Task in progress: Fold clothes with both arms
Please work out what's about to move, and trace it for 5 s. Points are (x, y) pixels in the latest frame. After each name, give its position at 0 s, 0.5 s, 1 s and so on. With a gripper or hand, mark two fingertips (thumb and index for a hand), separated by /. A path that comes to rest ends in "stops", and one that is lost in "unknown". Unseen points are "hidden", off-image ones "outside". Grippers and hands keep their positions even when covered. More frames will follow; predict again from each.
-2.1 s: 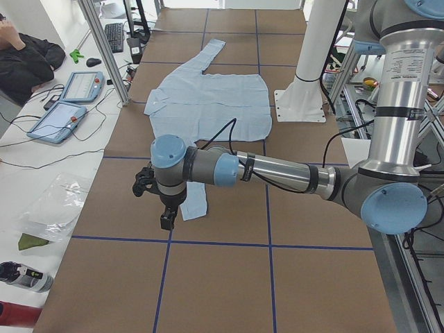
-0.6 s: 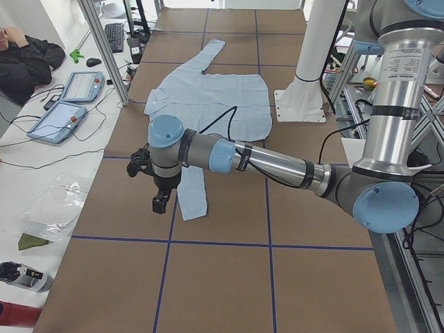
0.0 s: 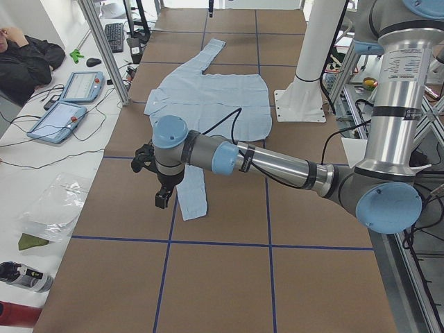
robot's left gripper: (165, 205)/(177, 184) (166, 202)/(178, 181) (165, 200)/(178, 179) (164, 199)/(177, 178) (164, 197)/(177, 177) (164, 197)/(177, 177) (164, 197)/(177, 177) (163, 197)/(177, 176) stops
robot's right gripper: (212, 16)/(212, 11) (218, 28)/(217, 23) (220, 36)/(220, 30) (221, 41)/(221, 34) (221, 44)/(221, 38) (221, 45)/(221, 39) (223, 45)/(223, 39) stops

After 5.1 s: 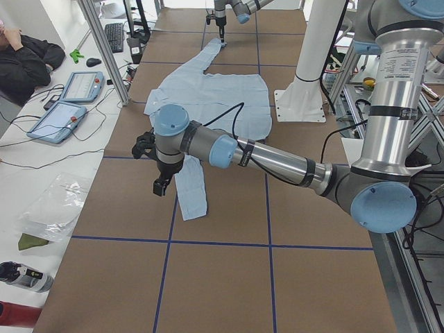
hand on the left: (3, 32)/(1, 26) (4, 32)/(1, 26) (5, 32)/(2, 26) (8, 34)/(5, 29) (9, 36)/(6, 30) (9, 37)/(6, 31) (10, 37)/(7, 32) (11, 37)/(8, 32) stops
robot's left gripper: (163, 193)/(176, 173) (163, 192)/(176, 172) (163, 193)/(176, 173) (163, 195)/(176, 174) (165, 199)/(177, 178) (166, 202)/(178, 181) stops
robot's right gripper: (223, 42)/(223, 42) (221, 39)/(221, 39) (213, 34)/(213, 34) (199, 39)/(199, 39) (190, 61)/(190, 61) (186, 82)/(186, 81) (187, 94)/(187, 94) (189, 102)/(189, 102) (191, 107)/(191, 106) (193, 109)/(193, 108) (196, 112)/(191, 105)

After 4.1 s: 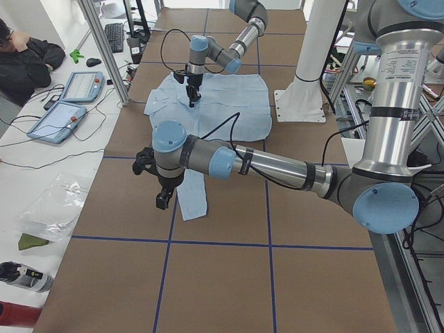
hand on the left: (12, 37)/(10, 31) (12, 35)/(10, 30) (11, 34)/(9, 29) (11, 33)/(9, 28) (11, 33)/(10, 28) (9, 34)/(8, 29) (7, 35)/(6, 30) (5, 36)/(4, 31) (3, 36)/(1, 32) (2, 37)/(0, 34) (3, 41)/(0, 42)
robot's right gripper: (192, 107)/(192, 107) (194, 110)/(193, 108) (197, 112)/(191, 104) (197, 110)/(196, 102) (199, 109)/(200, 101) (200, 108)/(202, 101) (201, 108)/(202, 103) stops

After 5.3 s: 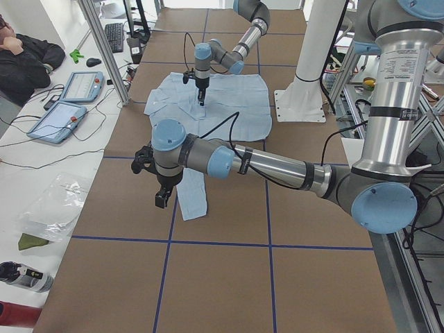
hand on the left: (3, 44)/(0, 46) (4, 43)/(0, 47) (4, 43)/(0, 47) (5, 41)/(2, 43) (7, 37)/(5, 35) (28, 40)/(28, 36) (71, 53)/(76, 49) (80, 58)/(86, 53) stops
robot's left gripper: (165, 204)/(176, 183) (164, 204)/(176, 182) (164, 203)/(175, 182) (164, 203)/(175, 181) (163, 202)/(175, 180) (162, 199)/(172, 178) (172, 198)/(176, 176) (190, 201)/(189, 181) (201, 208)/(198, 192) (203, 215)/(200, 201) (204, 214)/(202, 204)
robot's right gripper: (202, 105)/(202, 105) (200, 105)/(200, 105) (193, 106)/(193, 106) (187, 108)/(187, 108) (184, 112)/(184, 110) (183, 110)/(184, 104) (184, 96)/(187, 88) (190, 75)/(191, 67) (194, 65)/(195, 57) stops

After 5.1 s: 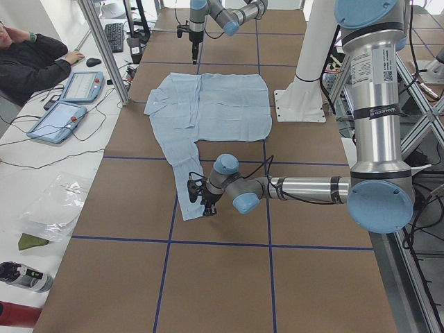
robot's left gripper: (204, 214)/(202, 204) (205, 215)/(203, 205) (203, 216)/(201, 207) (203, 216)/(201, 208) (203, 216)/(202, 208) (204, 215)/(202, 208) (204, 215)/(202, 208) (203, 211)/(203, 211) (200, 193)/(200, 193) (181, 152)/(181, 152) (174, 98)/(174, 98)
robot's right gripper: (195, 65)/(195, 56) (195, 65)/(195, 57) (195, 65)/(196, 57) (195, 65)/(196, 57) (195, 65)/(196, 57) (195, 65)/(196, 57) (195, 65)/(196, 57) (195, 65)/(196, 57) (198, 63)/(198, 55) (206, 54)/(206, 46) (211, 45)/(210, 37)

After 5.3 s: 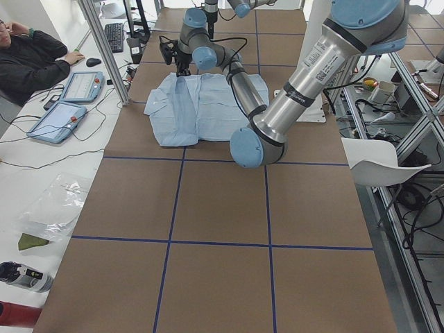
hand on the left: (79, 60)/(85, 56) (79, 60)/(85, 56) (79, 60)/(85, 56) (75, 61)/(80, 58) (66, 63)/(71, 63) (58, 65)/(63, 67) (57, 65)/(62, 67) (56, 64)/(60, 66) (53, 64)/(59, 64) stops
hand on the right: (11, 30)/(5, 26) (11, 30)/(5, 25) (13, 28)/(7, 25) (14, 27)/(8, 24) outside outside outside outside (74, 61)/(80, 59) stops
robot's left gripper: (179, 77)/(179, 77) (184, 62)/(184, 62) (192, 68)/(192, 68) (205, 75)/(205, 75) (215, 82)/(212, 75) (216, 90)/(213, 76) (221, 100)/(220, 85) (225, 110)/(224, 95) stops
robot's right gripper: (211, 44)/(211, 35) (212, 43)/(211, 35) (212, 43)/(211, 35) (211, 44)/(211, 35) (211, 44)/(211, 36) (214, 48)/(214, 40) (225, 59)/(225, 52) (246, 72)/(246, 64) (255, 77)/(254, 69) (256, 78)/(255, 71) (257, 78)/(256, 74)

